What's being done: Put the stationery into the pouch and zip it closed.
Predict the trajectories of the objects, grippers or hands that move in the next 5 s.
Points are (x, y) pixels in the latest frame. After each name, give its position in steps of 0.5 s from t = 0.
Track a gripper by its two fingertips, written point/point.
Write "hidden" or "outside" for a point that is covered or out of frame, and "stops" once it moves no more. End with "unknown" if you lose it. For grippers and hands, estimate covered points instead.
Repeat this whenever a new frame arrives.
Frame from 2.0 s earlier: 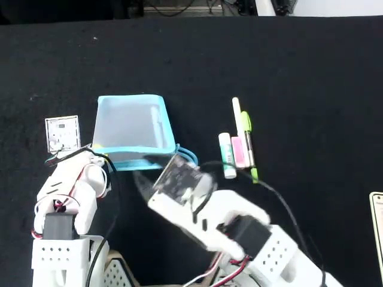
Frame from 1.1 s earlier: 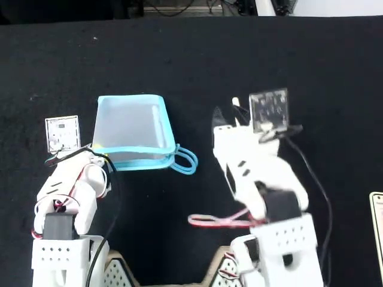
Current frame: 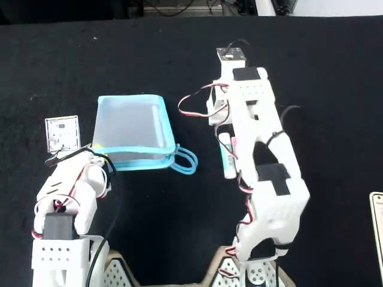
green and white glue stick: (227, 155) (227, 155) (227, 155) (227, 155) (227, 156) (225, 158) (224, 159) (223, 158) (223, 159) stops
right gripper: (218, 124)/(236, 122) (218, 129)/(235, 127) (218, 134)/(234, 132) (218, 136)/(234, 133) (218, 135)/(233, 133) (217, 137)/(232, 135) (216, 138)/(231, 136) (215, 139)/(229, 136) (215, 140)/(229, 138) (215, 142)/(228, 140) (213, 143)/(227, 141)

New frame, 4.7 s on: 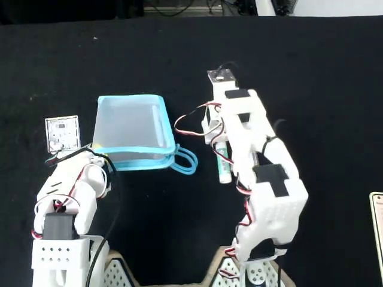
right gripper: (215, 143)/(228, 141) (212, 144)/(226, 142) (209, 146)/(223, 143) (212, 147)/(226, 146) (213, 148)/(227, 147) (221, 137)/(237, 137) (214, 143)/(229, 141) (220, 141)/(235, 141) (219, 142)/(234, 142) stops

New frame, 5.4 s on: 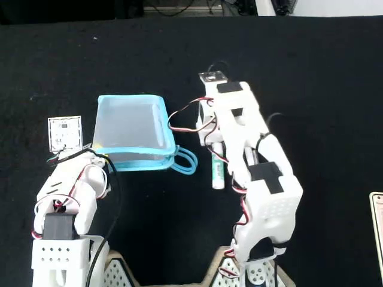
green and white glue stick: (218, 166) (218, 166) (218, 166) (221, 163) (222, 158) (220, 160) (220, 164) (221, 165) (221, 165) (223, 156) (225, 147)
right gripper: (210, 147)/(224, 145) (210, 144)/(226, 142) (210, 145)/(225, 143) (212, 145)/(226, 143) (215, 140)/(228, 140) (211, 143)/(225, 142) (211, 147)/(225, 145) (212, 148)/(227, 146) (212, 149)/(226, 146) (215, 140)/(228, 138) (218, 131)/(231, 130)

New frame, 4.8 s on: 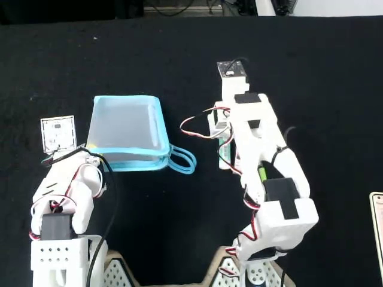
green and white glue stick: (225, 148) (224, 147) (222, 147) (223, 145) (222, 141) (224, 148) (225, 155) (226, 159) (227, 162) (227, 166) (226, 167)
right gripper: (218, 131)/(232, 130) (217, 130)/(231, 130) (216, 130)/(229, 130) (217, 127)/(230, 127) (217, 123)/(230, 123) (218, 129)/(231, 129) (219, 136)/(232, 136) (219, 140)/(233, 139) (219, 143)/(233, 142) (219, 147)/(233, 145) (217, 149)/(231, 147)

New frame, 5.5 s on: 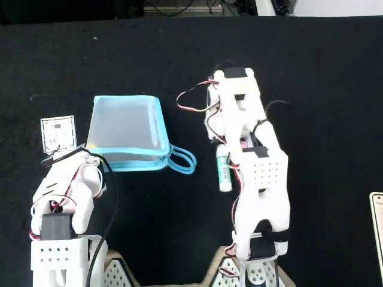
translucent pouch with blue trim: (129, 133) (129, 133) (129, 133) (129, 133) (129, 133) (129, 133) (129, 133) (129, 133) (142, 136) (151, 138) (151, 138)
green and white glue stick: (224, 168) (221, 174) (223, 177) (223, 177) (220, 178) (218, 161) (199, 151) (174, 156) (158, 155) (154, 149) (148, 160)
left gripper: (96, 150)/(94, 146) (96, 150)/(94, 146) (96, 150)/(94, 146) (96, 150)/(94, 146) (96, 150)/(94, 146) (96, 150)/(94, 146) (96, 150)/(94, 146) (97, 150)/(94, 146) (110, 152)/(108, 148) (119, 153)/(117, 149) (119, 153)/(117, 149)
right gripper: (215, 150)/(229, 148) (215, 155)/(229, 155) (217, 157)/(230, 157) (217, 158)/(230, 158) (213, 159)/(226, 158) (211, 144)/(224, 143) (192, 135)/(206, 130) (166, 144)/(181, 134) (149, 152)/(164, 138) (146, 152)/(160, 137) (140, 167)/(154, 150)

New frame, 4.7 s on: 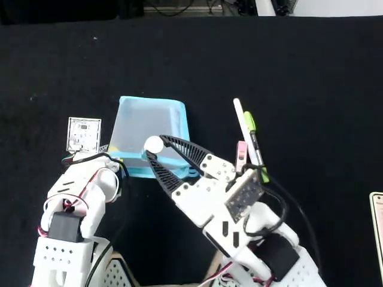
translucent pouch with blue trim: (151, 138) (151, 138) (151, 137) (143, 137) (135, 136) (130, 135) stops
green and white glue stick: (154, 147) (144, 169) (148, 153) (173, 143) (197, 133) (215, 143) (208, 168) (208, 169) (212, 168) (219, 170) (227, 173)
left gripper: (119, 153)/(117, 149) (119, 153)/(117, 149) (119, 152)/(117, 149) (111, 152)/(109, 148) (103, 151)/(100, 147) (98, 150)/(95, 146) stops
right gripper: (146, 151)/(160, 136) (136, 178)/(149, 159) (141, 158)/(153, 143) (163, 141)/(176, 129) (185, 124)/(198, 115) (206, 127)/(220, 124) (199, 150)/(213, 148) (200, 151)/(214, 148) (204, 151)/(218, 149) (211, 153)/(224, 151) (217, 155)/(231, 152)

